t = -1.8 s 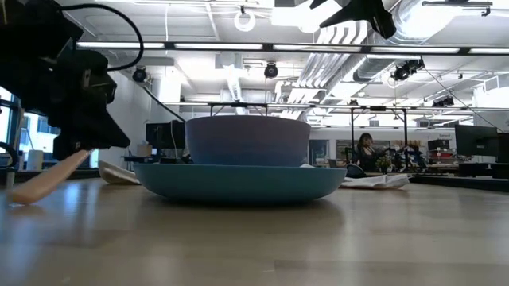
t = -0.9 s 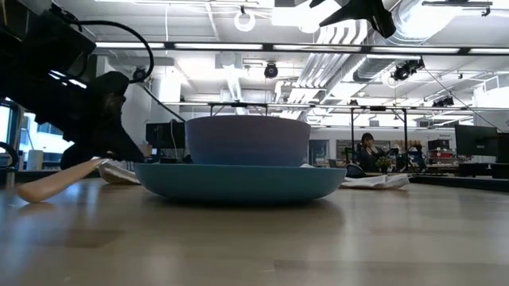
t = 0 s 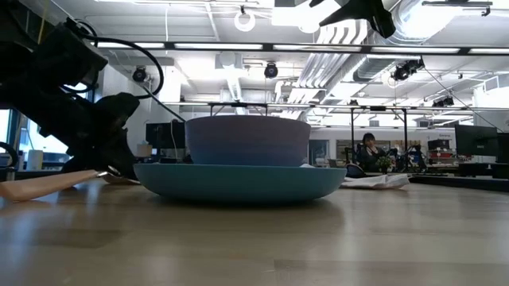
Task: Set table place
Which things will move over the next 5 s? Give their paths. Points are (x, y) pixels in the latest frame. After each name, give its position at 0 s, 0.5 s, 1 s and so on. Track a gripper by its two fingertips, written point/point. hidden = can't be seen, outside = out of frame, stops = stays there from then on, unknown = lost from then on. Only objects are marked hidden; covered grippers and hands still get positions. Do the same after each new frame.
fork with wooden handle: (59, 183) (62, 189) (62, 189) (62, 189) (62, 189) (62, 189) (63, 189) (70, 190) (76, 190) stops
robot's left gripper: (150, 177)/(150, 177) (147, 178)/(155, 171) (134, 154)/(134, 153) (30, 129)/(30, 129) (15, 174)/(15, 174) (29, 192)/(29, 192) (32, 207)/(32, 207) (63, 201)/(63, 201) (64, 149)/(64, 149) (120, 61)/(120, 61) (112, 53)/(112, 53)
robot's right gripper: (310, 7)/(318, 23) (310, 6)/(317, 23) (310, 3)/(317, 21) (311, 3)/(317, 20) (312, 0)/(318, 18) outside/(323, 6) outside/(323, 3) outside/(323, 3) outside outside outside

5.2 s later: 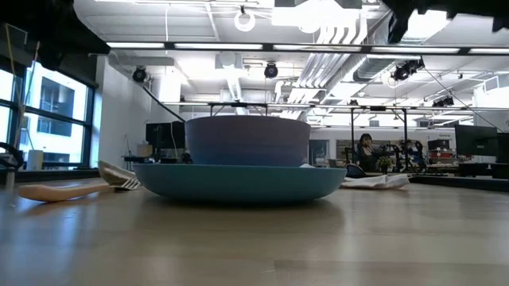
robot's left gripper: (109, 48)/(109, 48) (105, 67)/(105, 67) (119, 46)/(119, 46) (136, 68)/(136, 68) stops
robot's right gripper: outside (378, 23)/(378, 23) (380, 36)/(380, 36) (378, 47)/(378, 47) (379, 74)/(379, 74) (382, 85)/(382, 85) (388, 71)/(388, 71) (388, 81)/(388, 81) stops

